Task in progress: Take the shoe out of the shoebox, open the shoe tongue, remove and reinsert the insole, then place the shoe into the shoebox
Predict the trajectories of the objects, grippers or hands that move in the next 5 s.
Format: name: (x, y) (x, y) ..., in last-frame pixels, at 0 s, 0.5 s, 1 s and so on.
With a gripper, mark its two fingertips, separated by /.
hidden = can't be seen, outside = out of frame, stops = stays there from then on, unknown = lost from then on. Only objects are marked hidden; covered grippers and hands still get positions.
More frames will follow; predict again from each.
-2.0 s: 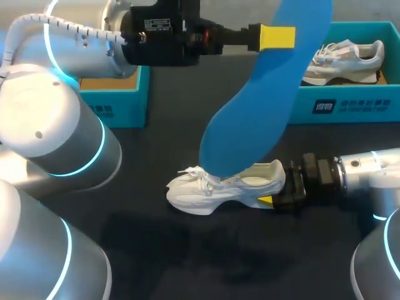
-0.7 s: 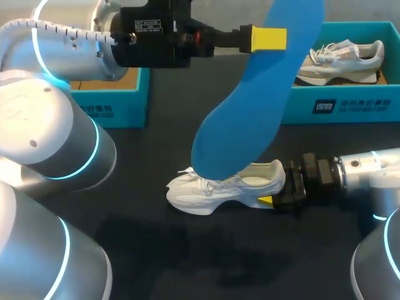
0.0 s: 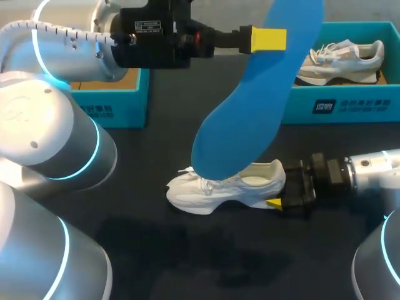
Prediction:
robot's right gripper: (267, 202)/(265, 175) (280, 195)/(278, 168) (287, 183)/(284, 157) (282, 181)/(279, 155) (277, 185)/(275, 158) (274, 186)/(273, 159) (269, 183)/(267, 156) (259, 172)/(257, 145) (254, 174)/(251, 149) (253, 180)/(251, 157) (253, 178)/(253, 170)

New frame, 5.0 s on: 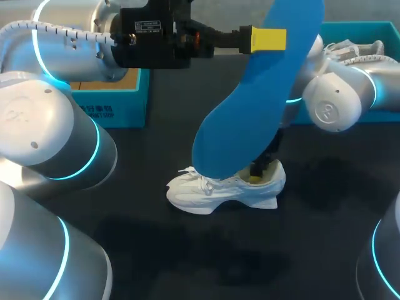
white sneaker: (226, 187) (225, 187) (221, 179) (222, 174) (224, 169) (230, 162) (240, 158) (236, 163) (230, 167) (225, 172) (219, 176)
robot's right gripper: (253, 178)/(253, 170) (252, 175)/(252, 174) (250, 169)/(251, 168) (254, 166)/(255, 165) (255, 166)/(256, 165) (257, 164)/(258, 163) (257, 176)/(259, 176) (250, 185)/(252, 185) (243, 190)/(245, 190) (238, 194)/(240, 195) (233, 199)/(235, 199)

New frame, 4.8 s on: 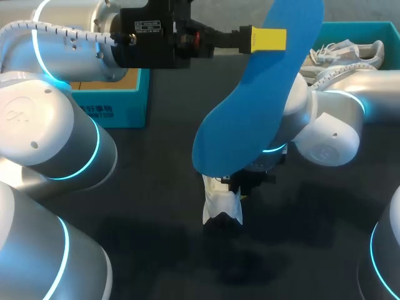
blue and black insole: (261, 86) (261, 86) (261, 86) (261, 86) (261, 86) (261, 86) (261, 86) (261, 86) (261, 86) (257, 64) (251, 38)
robot's left gripper: (287, 39)/(287, 39) (287, 39)/(287, 39) (287, 39)/(287, 39) (287, 39)/(287, 39) (287, 39)/(287, 39) (287, 39)/(287, 39) (287, 39)/(287, 39) (287, 39)/(287, 39) (287, 39)/(287, 39) (287, 39)/(287, 39) outside
robot's right gripper: (235, 197)/(236, 197) (231, 200)/(232, 201) (226, 200)/(235, 201) (213, 190)/(247, 192) (222, 167)/(257, 171) (246, 144)/(276, 151) (260, 136)/(283, 147) (266, 131)/(280, 145) (270, 131)/(278, 147) stops

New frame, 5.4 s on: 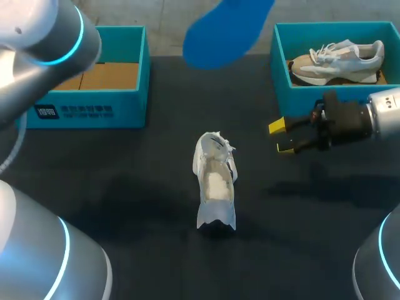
blue and black insole: (238, 6) (225, 2) (233, 2) (245, 4) (238, 4) (231, 20) (219, 50) (215, 72) (214, 87) (211, 98) (203, 100)
robot's left gripper: outside outside outside outside outside (236, 7)/(235, 10) (216, 61)/(216, 63) (214, 58)/(213, 61) (215, 93)/(215, 95) (209, 110)/(209, 111) (200, 114)/(200, 115)

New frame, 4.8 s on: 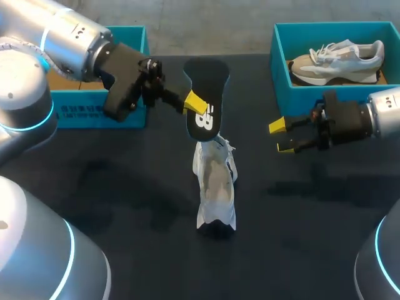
blue and black insole: (206, 97) (199, 104) (189, 107) (185, 108) (181, 112) (180, 113) (180, 113) (180, 113) (180, 114) (181, 115) (185, 118)
robot's left gripper: (204, 110)/(204, 111) (199, 117)/(199, 118) (192, 117)/(192, 118) (189, 125)/(189, 126) (184, 130)/(184, 131) (183, 129)/(183, 129) (183, 129)/(183, 129) (183, 129)/(183, 129) (183, 129)/(183, 129) (183, 129)/(183, 129) (188, 137)/(188, 137)
robot's right gripper: (270, 131)/(277, 147) (270, 131)/(277, 147) (270, 131)/(277, 147) (270, 131)/(277, 147) (270, 131)/(277, 147) (270, 131)/(277, 147) (270, 131)/(277, 147) (276, 113)/(281, 131) (257, 94)/(264, 113) (240, 85)/(250, 105) (240, 85)/(250, 105)

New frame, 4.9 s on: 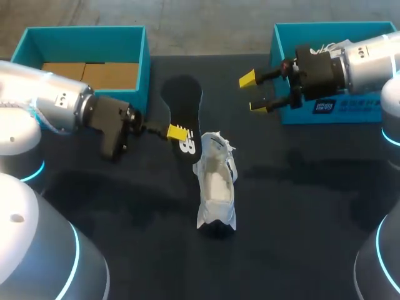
blue and black insole: (183, 118) (194, 119) (198, 120) stops
robot's left gripper: (186, 136)/(186, 137) (197, 139)/(197, 139) (199, 141)/(199, 141) stops
robot's right gripper: (240, 85)/(250, 105) (237, 87)/(246, 107) (224, 83)/(233, 105) (210, 84)/(219, 107) (198, 88)/(207, 106) (198, 93)/(204, 105) (196, 94)/(202, 105) (196, 94)/(201, 103) (196, 96)/(199, 101) stops

